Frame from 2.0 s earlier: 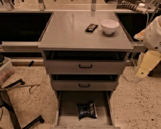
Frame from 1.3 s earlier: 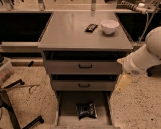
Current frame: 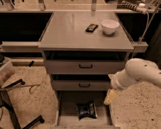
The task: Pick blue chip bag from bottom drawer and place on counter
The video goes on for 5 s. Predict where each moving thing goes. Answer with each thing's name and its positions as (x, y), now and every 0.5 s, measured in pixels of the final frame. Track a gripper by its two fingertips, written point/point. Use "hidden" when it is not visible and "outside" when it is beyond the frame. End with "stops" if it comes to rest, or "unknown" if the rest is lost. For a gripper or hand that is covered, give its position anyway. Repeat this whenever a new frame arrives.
robot gripper with yellow fingers: (106, 104)/(108, 75) (102, 110)/(105, 84) (101, 113)/(104, 88) (98, 117)/(102, 95) (96, 120)/(99, 101) (94, 121)/(98, 102) (90, 121)/(96, 103) (88, 121)/(94, 103) (87, 120)/(93, 103) (85, 119)/(92, 102) (84, 118)/(91, 102)

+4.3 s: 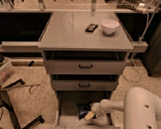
blue chip bag: (87, 110) (87, 110) (87, 110) (86, 111) (86, 111) (84, 112) (83, 112) (82, 113) (81, 113) (80, 113) (78, 105)
robot gripper with yellow fingers: (86, 119)/(92, 102) (84, 118)/(91, 102) (84, 118)/(91, 102) (84, 119)/(89, 105) (82, 119)/(88, 106) (83, 117)/(86, 107) (84, 115)/(86, 109) (84, 114)/(86, 109) (84, 114)/(86, 109) (84, 114)/(86, 108) (82, 106)/(84, 101)

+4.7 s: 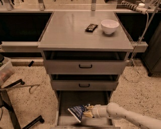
blue chip bag: (80, 113) (76, 101) (74, 96) (73, 93) (72, 90) (70, 68) (70, 44) (69, 24) (69, 24) (71, 31) (71, 34)
robot gripper with yellow fingers: (83, 113)/(85, 108) (81, 102)/(83, 97) (80, 96)/(82, 91) (80, 93)/(82, 87) (79, 90)/(81, 83) (78, 67)/(80, 60) (77, 44)/(80, 37) (76, 24)/(79, 18) (75, 25)/(77, 19) (75, 31)/(77, 26) (75, 35)/(77, 30)

